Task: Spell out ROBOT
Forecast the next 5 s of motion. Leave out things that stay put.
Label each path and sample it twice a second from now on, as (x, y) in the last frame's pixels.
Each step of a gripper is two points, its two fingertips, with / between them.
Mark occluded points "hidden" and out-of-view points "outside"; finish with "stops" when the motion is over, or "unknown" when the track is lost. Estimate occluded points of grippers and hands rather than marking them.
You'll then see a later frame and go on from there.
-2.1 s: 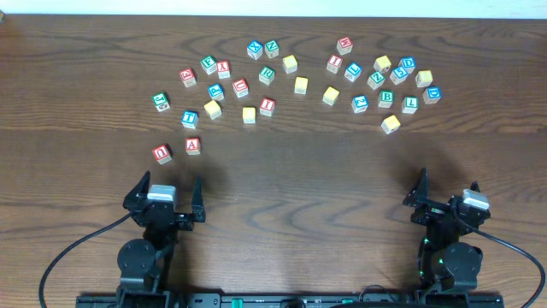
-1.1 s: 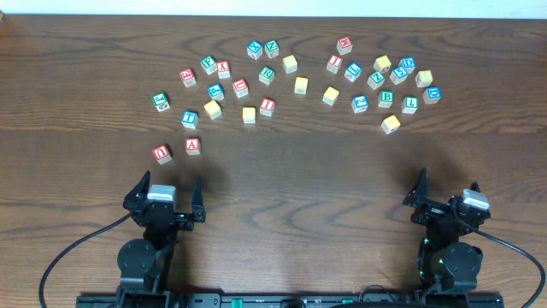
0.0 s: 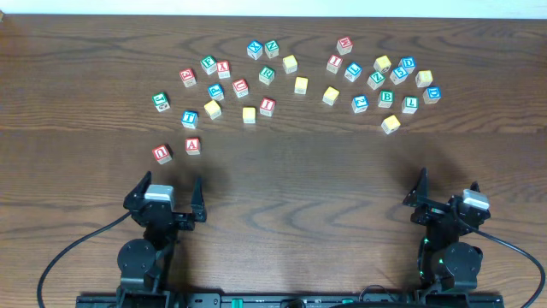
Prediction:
robot's left gripper: (151, 173)/(197, 177) (158, 169)/(203, 174) (169, 116)/(214, 124) (177, 101)/(221, 112) (185, 74)/(226, 86) (198, 56)/(236, 72) (225, 52)/(260, 72) (237, 51)/(270, 71) (244, 47)/(276, 67) (249, 64)/(279, 81) (253, 57)/(283, 73)

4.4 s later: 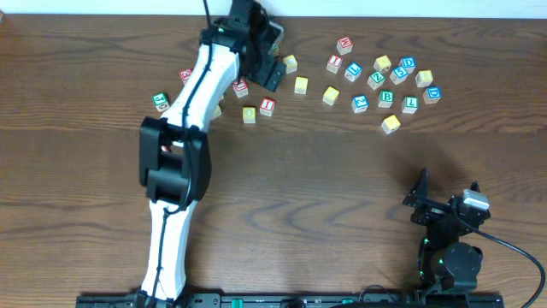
robot's left gripper: (248, 59)/(279, 77) (253, 57)/(283, 74) (253, 63)/(283, 79) (254, 66)/(281, 80) (254, 64)/(281, 79) (254, 72)/(280, 87) (254, 68)/(281, 83) (248, 64)/(274, 81) (247, 52)/(274, 70) (248, 52)/(273, 71) (256, 53)/(280, 70)

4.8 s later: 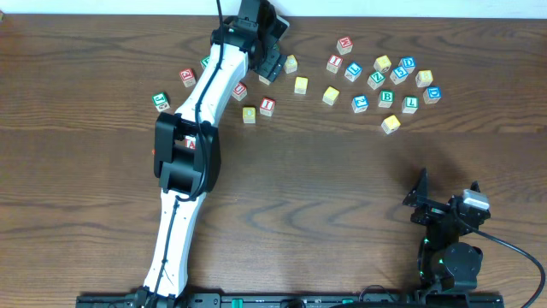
robot's left gripper: (252, 49)/(277, 66) (257, 65)/(281, 82) (258, 66)/(279, 82) (262, 67)/(276, 76) (262, 69)/(275, 78) (264, 72)/(272, 77) (264, 71)/(272, 77) (260, 58)/(268, 64) (243, 56)/(252, 61) (245, 51)/(254, 56) (237, 43)/(247, 49)

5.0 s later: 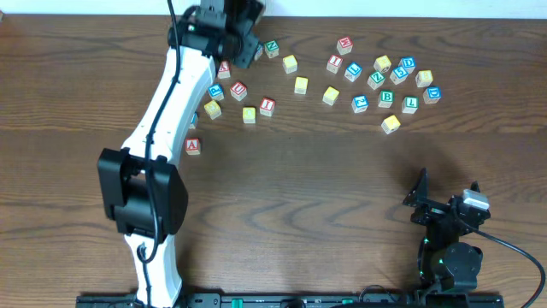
robot's left gripper: (238, 39)/(247, 45) (227, 75)/(238, 79) (228, 109)/(239, 112) (230, 141)/(241, 144) (231, 149)/(241, 151) (233, 154)/(243, 156) (234, 155)/(244, 156) (234, 155)/(244, 156) (234, 157)/(244, 158) stops

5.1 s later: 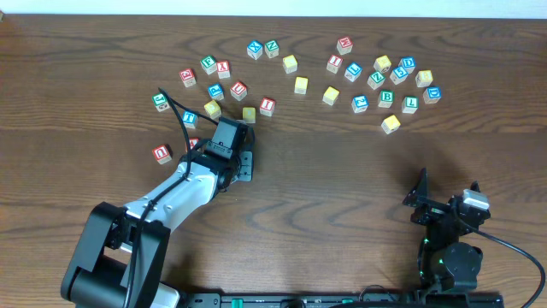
robot's left gripper: (233, 161)/(243, 162) (233, 161)/(243, 162) (233, 161)/(243, 162) (233, 163)/(243, 164) (228, 161)/(248, 163) (228, 153)/(251, 156) (227, 123)/(254, 128) (227, 102)/(255, 110) (222, 107)/(249, 113) (225, 92)/(252, 98) (230, 96)/(255, 102)

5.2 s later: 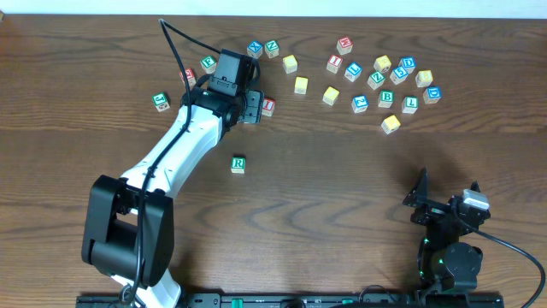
robot's left gripper: (230, 97)/(255, 102) (232, 108)/(256, 113) (233, 107)/(256, 112) (235, 106)/(257, 110) (236, 112)/(258, 116) (238, 108)/(258, 112) (237, 110)/(258, 114) (238, 109)/(258, 113) (238, 115)/(258, 119) (241, 109)/(258, 112) (241, 112)/(256, 115)

